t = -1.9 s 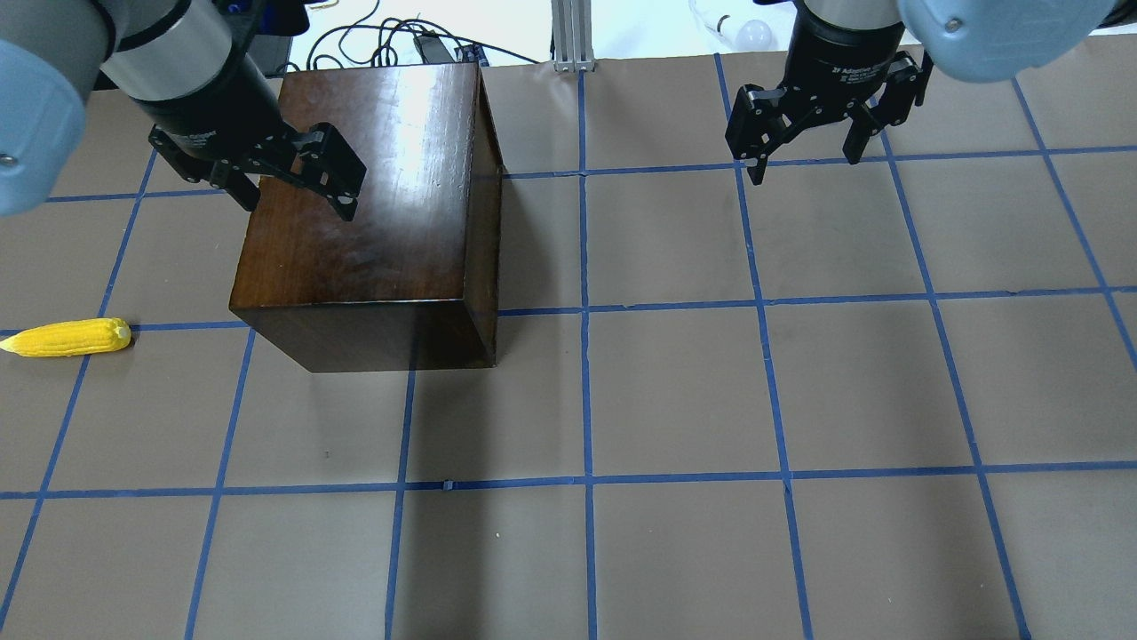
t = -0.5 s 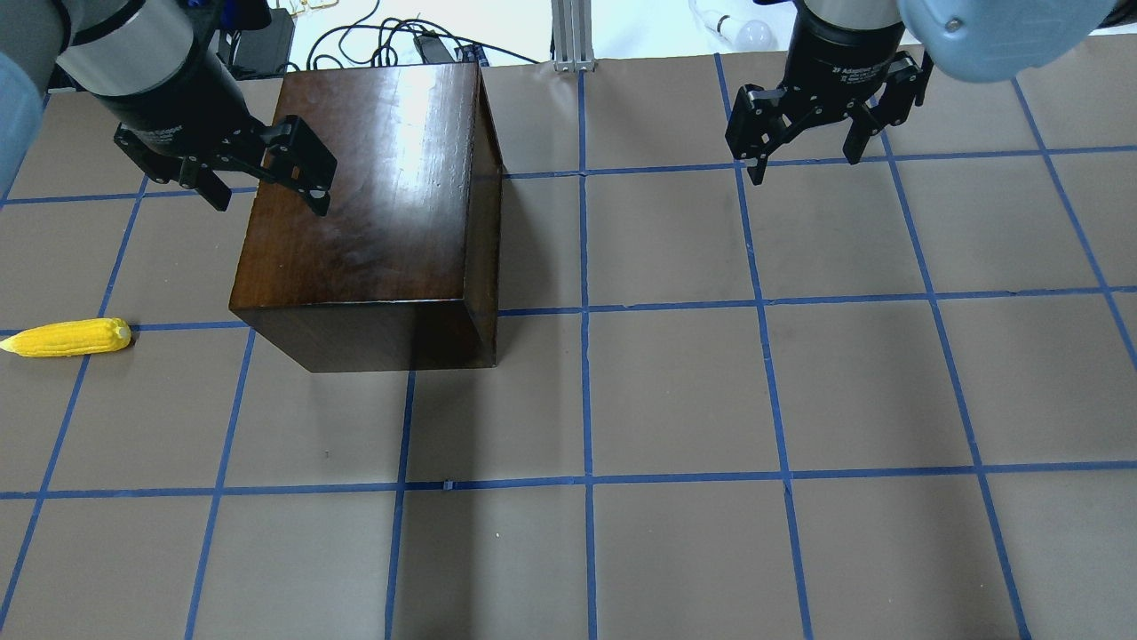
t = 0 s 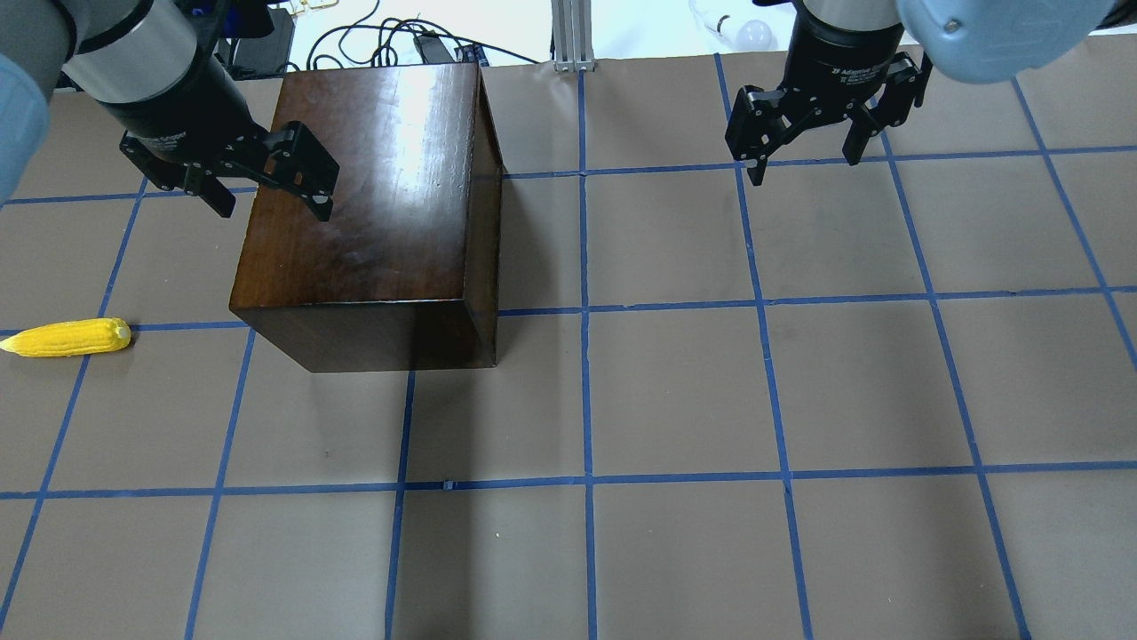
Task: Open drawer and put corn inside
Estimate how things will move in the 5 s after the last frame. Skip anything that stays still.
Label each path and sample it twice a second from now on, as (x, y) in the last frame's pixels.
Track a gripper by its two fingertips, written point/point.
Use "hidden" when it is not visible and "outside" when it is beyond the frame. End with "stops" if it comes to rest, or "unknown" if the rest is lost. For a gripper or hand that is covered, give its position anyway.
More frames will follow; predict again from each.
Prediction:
robot's left gripper: (236, 209)/(325, 212) (172, 214)/(260, 210) (144, 212)/(220, 204) (140, 189)/(202, 182) (171, 194)/(222, 185) (201, 208)/(249, 193) (215, 218)/(261, 204) (226, 221)/(271, 206) (230, 225)/(274, 211) (224, 222)/(269, 209) (216, 220)/(261, 207)

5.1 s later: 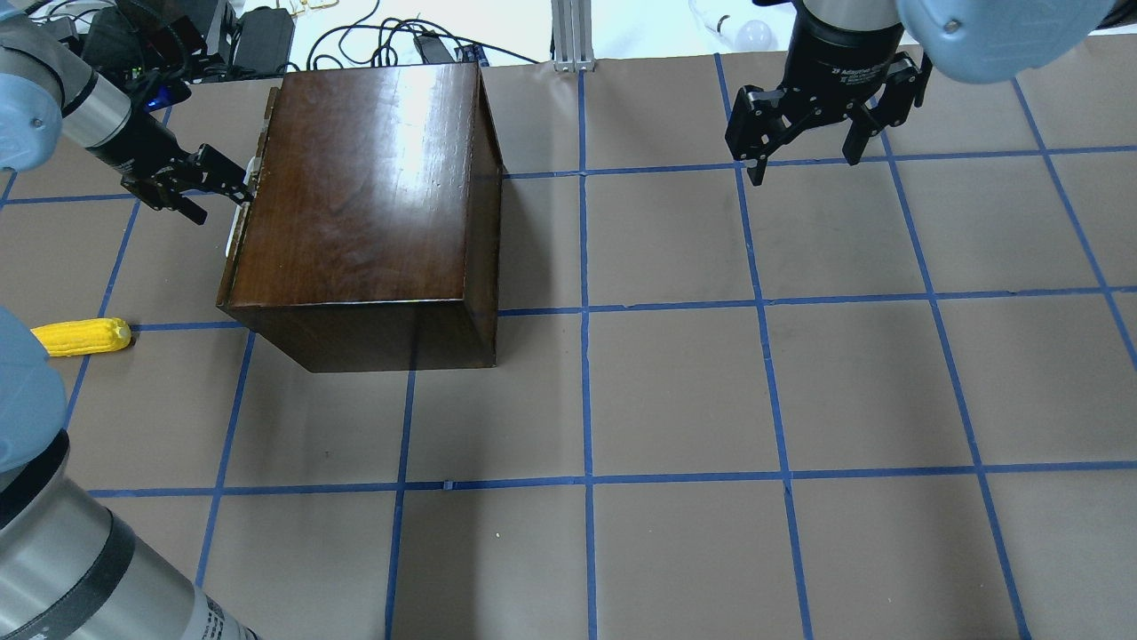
wooden drawer with pale interior: (314, 212) (303, 213) (286, 215) (268, 217) (254, 219) stops
robot's left gripper: (210, 220)/(257, 208) (193, 221)/(242, 211) (172, 225)/(220, 213) (153, 230)/(201, 217) (139, 234)/(187, 220) (134, 235)/(182, 221) (118, 221)/(168, 207) (76, 217)/(128, 219) (42, 243)/(73, 273) (30, 257)/(36, 305) (68, 290)/(58, 344)

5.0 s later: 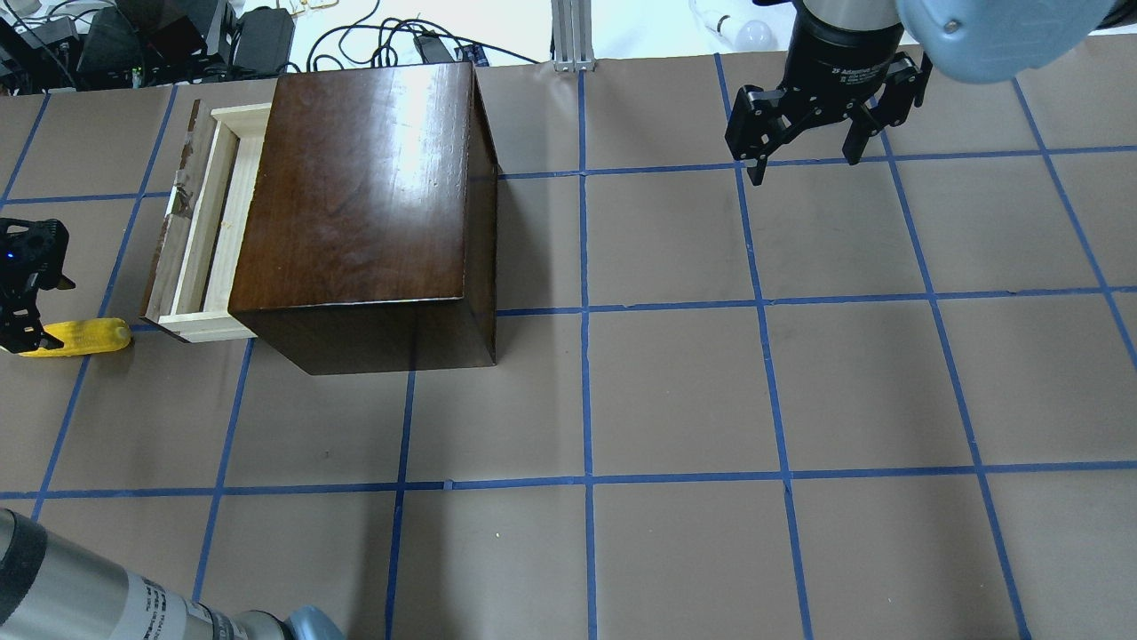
yellow corn cob: (68, 338) (68, 338) (68, 338) (63, 333) (46, 316) (29, 299) (27, 254) (81, 216) (147, 187) (197, 191) (210, 197)
robot's left gripper: (68, 290)/(58, 344) (77, 307)/(62, 361) (87, 314)/(71, 367) (95, 318)/(82, 363) (90, 324)/(84, 348) (57, 296)/(57, 320) (34, 257)/(41, 271) (73, 208)/(89, 216) (153, 175)/(173, 175) (205, 181)/(225, 177) (212, 190)/(231, 186)

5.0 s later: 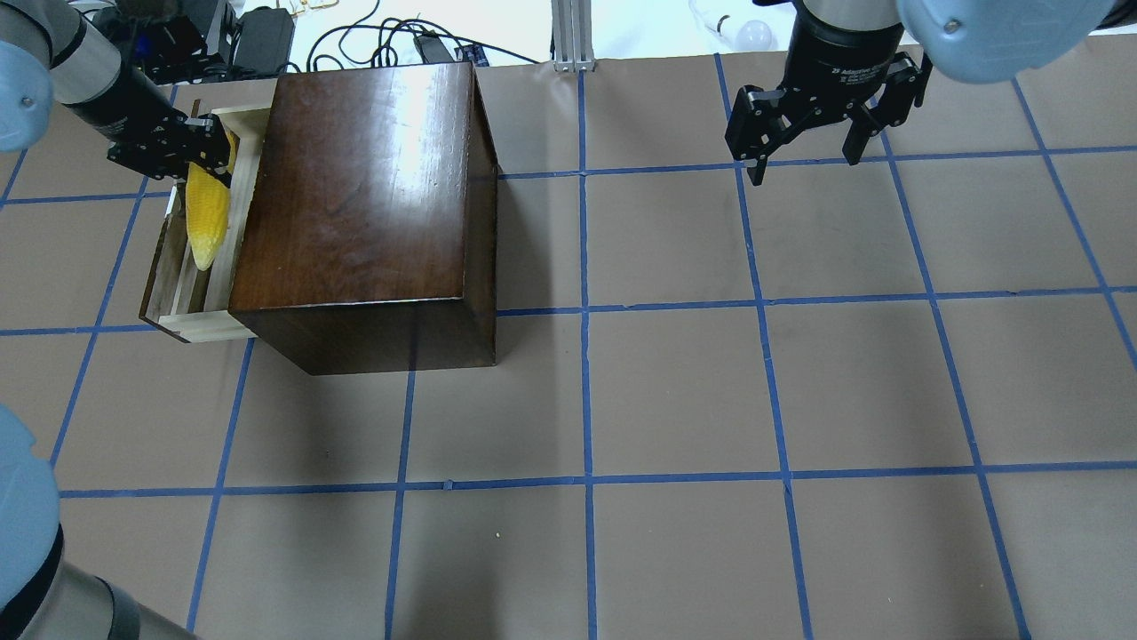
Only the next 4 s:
robot's left gripper: (212, 190)/(231, 186) (207, 192)/(233, 188) (174, 188)/(236, 178) (168, 169)/(236, 159) (239, 151)/(322, 152) (258, 211)/(348, 219) (235, 220)/(327, 228) (202, 183)/(295, 187) (208, 175)/(300, 177)

